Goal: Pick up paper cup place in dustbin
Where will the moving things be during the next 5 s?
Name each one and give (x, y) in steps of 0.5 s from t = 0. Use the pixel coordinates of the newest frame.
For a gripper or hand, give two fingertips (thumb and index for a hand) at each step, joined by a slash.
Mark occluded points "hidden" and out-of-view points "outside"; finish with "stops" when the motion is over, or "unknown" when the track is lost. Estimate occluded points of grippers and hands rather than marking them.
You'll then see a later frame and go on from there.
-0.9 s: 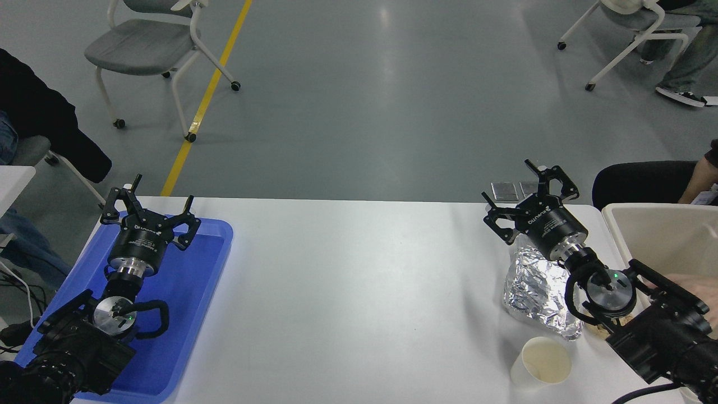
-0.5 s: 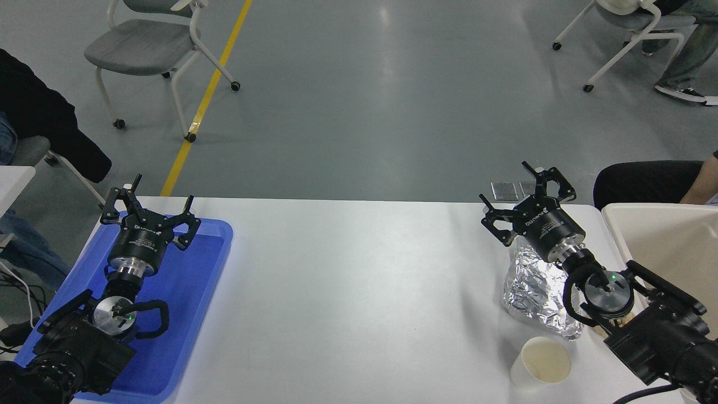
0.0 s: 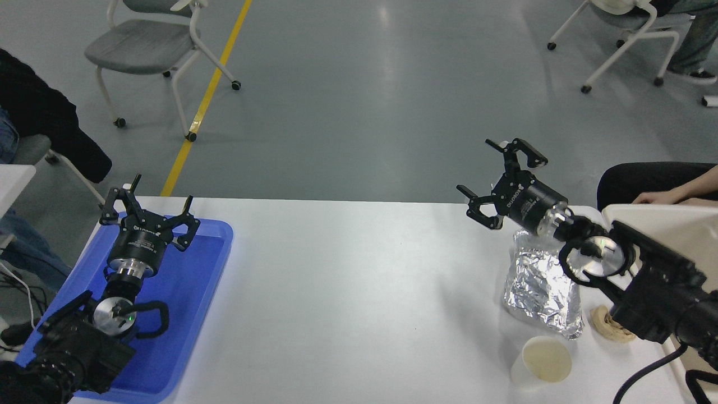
white paper cup: (541, 364) (541, 364) (541, 364) (541, 364) (541, 364) (541, 364) (541, 364) (541, 364) (541, 364) (545, 360) (557, 342)
person's hand: (651, 202)/(633, 203) (679, 140)/(669, 141) outside outside outside outside outside outside outside outside outside
robot's right gripper: (483, 142)/(459, 185) (452, 140)/(470, 178) (486, 202)/(533, 203) (547, 245)/(607, 236) (560, 220)/(628, 210) (571, 233)/(640, 226) (587, 302)/(647, 300) (567, 350)/(618, 349) (551, 364)/(588, 366) (565, 372)/(565, 372) (569, 351)/(569, 351)

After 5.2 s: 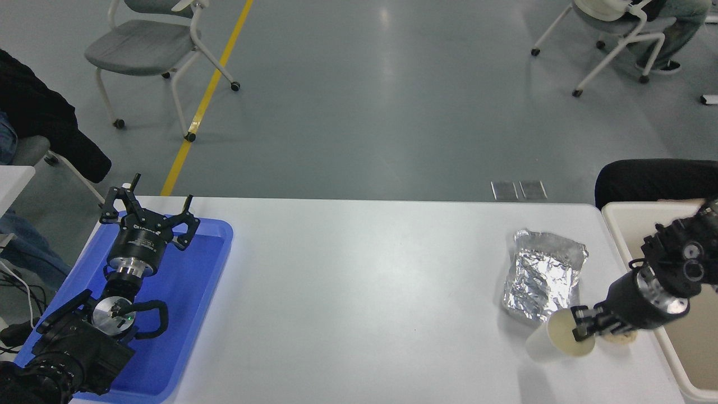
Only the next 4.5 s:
white paper cup: (562, 336) (583, 246) (618, 226) hidden hidden (703, 267) (687, 283) hidden hidden hidden
robot's right gripper: (582, 333)/(582, 333) (603, 249)/(603, 249) (646, 222)/(646, 222) outside outside outside (695, 279)/outside (681, 276)/outside (653, 235)/(711, 240) (613, 248)/(671, 242)

